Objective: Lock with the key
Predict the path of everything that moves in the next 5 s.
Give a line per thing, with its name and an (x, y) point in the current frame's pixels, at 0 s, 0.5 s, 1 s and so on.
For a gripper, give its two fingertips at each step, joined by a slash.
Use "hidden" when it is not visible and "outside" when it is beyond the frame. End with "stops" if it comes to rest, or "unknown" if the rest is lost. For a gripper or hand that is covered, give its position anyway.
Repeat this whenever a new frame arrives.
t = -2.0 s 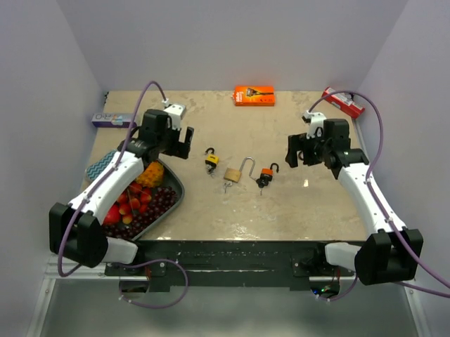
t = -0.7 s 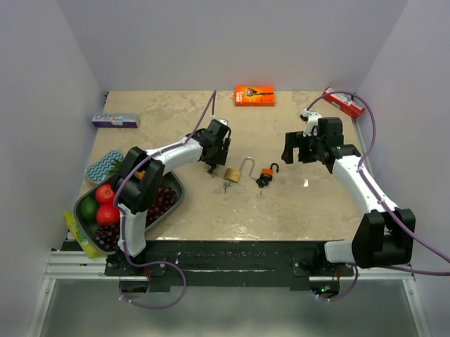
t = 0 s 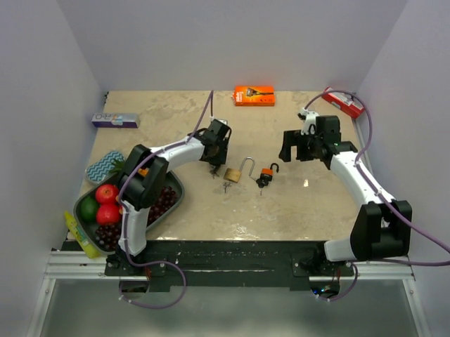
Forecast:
yellow padlock: hidden hidden (224, 126) (224, 128) hidden hidden (235, 113) (249, 109) (235, 138) (236, 151) (236, 151)
small silver keys: (214, 173) (223, 140) (232, 140) (223, 136) (229, 138) hidden hidden hidden (248, 151) (248, 163) (248, 163)
robot's left gripper: (209, 159)/(221, 160) (225, 127)/(235, 122) (228, 130)/(235, 121) (224, 130)/(229, 119) (227, 129)/(231, 117) (229, 129)/(232, 117) (221, 134)/(228, 114) (184, 122)/(203, 126) (221, 138)/(225, 156) (225, 152)/(225, 159) (226, 155)/(226, 157)
robot's right gripper: (281, 156)/(302, 153) (259, 125)/(281, 123) (229, 117)/(253, 117) (230, 123)/(253, 123) (219, 132)/(241, 129) (223, 124)/(239, 123) (229, 123)/(236, 123) (250, 109)/(255, 109) (237, 143)/(239, 140) (236, 155)/(237, 150) (236, 156)/(237, 151)

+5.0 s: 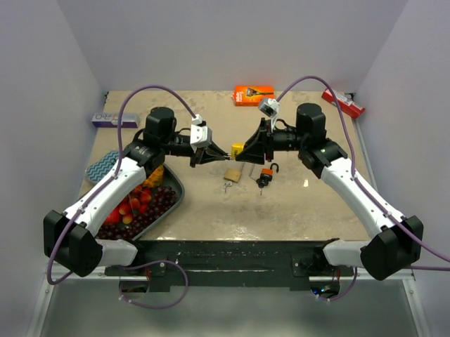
yellow padlock: (236, 151) (237, 151) (236, 154) (237, 157) (237, 159) (237, 160) (237, 164) (238, 167) (240, 170) (240, 173) (238, 173)
small silver keys: (248, 163) (252, 165) (250, 165) hidden (252, 174) (251, 176) (247, 181) (248, 183) (252, 185) (253, 183) (252, 178)
robot's left gripper: (226, 155)/(226, 157) (225, 152)/(225, 154) (224, 154)/(224, 156) (225, 156)/(225, 158) (225, 157)/(225, 159) (231, 156)/(231, 158) (236, 161)/(236, 163) (238, 164)/(238, 166) (242, 167)/(242, 169) (243, 168)/(243, 170) (232, 166)/(232, 168)
robot's right gripper: (236, 156)/(237, 151) (234, 156)/(240, 141) (242, 160)/(250, 138) (235, 171)/(237, 151) (234, 167)/(235, 159) (234, 168)/(235, 160) (232, 173)/(233, 166) (233, 175)/(235, 168) (237, 175)/(238, 169) (239, 178)/(240, 172) (239, 164)/(244, 140)

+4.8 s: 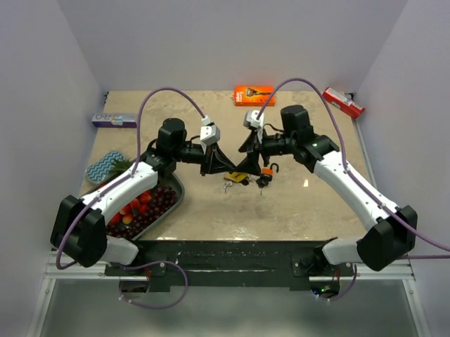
yellow padlock: (239, 176) (236, 169) (236, 162) (230, 153) (210, 127) (213, 135) (216, 143) stops
small silver keys: (252, 180) (251, 175) (250, 173) (245, 163) (220, 134) (224, 143) (227, 151) hidden hidden hidden hidden
robot's left gripper: (234, 166)/(234, 168) (229, 160)/(229, 161) (230, 155)/(230, 156) (228, 150)/(228, 152) (202, 119)/(202, 120) (203, 127)/(203, 128) (210, 135)/(210, 137) (210, 135)/(210, 136) stops
robot's right gripper: (235, 169)/(239, 151) (245, 167)/(249, 147) (246, 168)/(247, 158) (244, 163)/(244, 163) (247, 157)/(247, 156) (235, 144)/(238, 128) (224, 150)/(225, 138) (225, 146)/(225, 145) stops

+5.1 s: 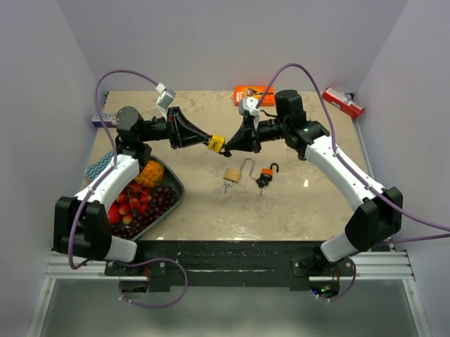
yellow padlock: (215, 143) (215, 144) (203, 125) (207, 128) (212, 154) (218, 163) (219, 168) (220, 170) (220, 171) (222, 172) (223, 175)
small silver keys: hidden hidden (241, 156) (227, 216) stops
robot's left gripper: (207, 135)/(207, 136) (207, 134)/(207, 136) (195, 117)/(195, 118) (198, 120)/(199, 121) (206, 147)/(207, 148) (212, 154)/(212, 155) (213, 159)/(212, 159) (214, 161)/(214, 161) (215, 160)/(215, 161) (216, 161)/(216, 162) (218, 165)/(218, 165)
robot's right gripper: (228, 147)/(228, 146) (229, 149)/(229, 148) (244, 159)/(244, 154) (239, 158)/(242, 150) (238, 165)/(244, 145) (237, 177)/(239, 149) (235, 185)/(235, 154) (231, 186)/(230, 157) (230, 182)/(229, 159) (230, 181)/(228, 160) (230, 182)/(228, 168)

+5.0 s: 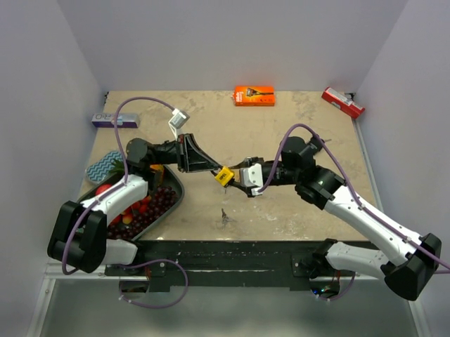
yellow padlock: (224, 176) (223, 174) (222, 173) (214, 169) (203, 158) (190, 148) (189, 147) (188, 147) (188, 148) (185, 149) (184, 149)
robot's left gripper: (219, 165)/(218, 166) (221, 168)/(221, 169) (223, 161)/(222, 162) (214, 156)/(214, 157) (201, 145)/(201, 146) (187, 136)/(188, 136) (185, 136)/(186, 136) (185, 136)/(186, 136) (184, 137)/(185, 137) stops
robot's right gripper: (230, 183)/(228, 168) (230, 184)/(229, 174) (226, 179)/(227, 172) (229, 177)/(234, 153) (232, 199)/(235, 182) (218, 222)/(220, 206) (222, 219)/(225, 203) (223, 213)/(223, 213) (224, 200)/(224, 199) (222, 198)/(227, 184) (228, 214)/(233, 201)

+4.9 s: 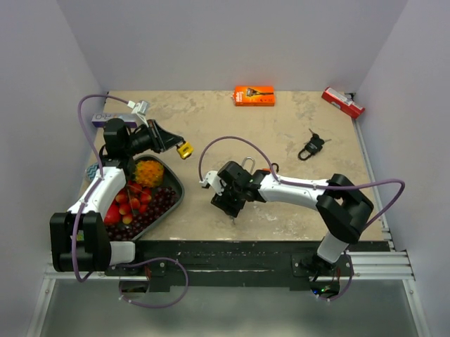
yellow padlock: (184, 149) (184, 149) (206, 136) (244, 129) (235, 135) (225, 135) (221, 131) stops
small silver keys: (231, 213) (234, 214) (250, 161) (270, 128) (249, 126) (234, 134) (234, 137) (233, 135) stops
robot's left gripper: (181, 138)/(182, 138) (181, 138)/(182, 138) (206, 124)/(207, 124) (246, 119)/(247, 119) (236, 126)/(236, 126) (226, 127)/(226, 127) (218, 124)/(221, 124) (207, 118)/(216, 118) (192, 104)/(206, 109) (172, 98)/(190, 109) (188, 136)/(201, 147)
robot's right gripper: (228, 213)/(233, 201) (232, 210)/(232, 210) (251, 156)/(251, 156) (272, 122)/(272, 122) (249, 122)/(249, 122) (233, 129)/(233, 129) (232, 132)/(232, 132) (230, 130)/(230, 130) (226, 130)/(238, 123) (266, 107)/(284, 95) (280, 144)/(294, 129)

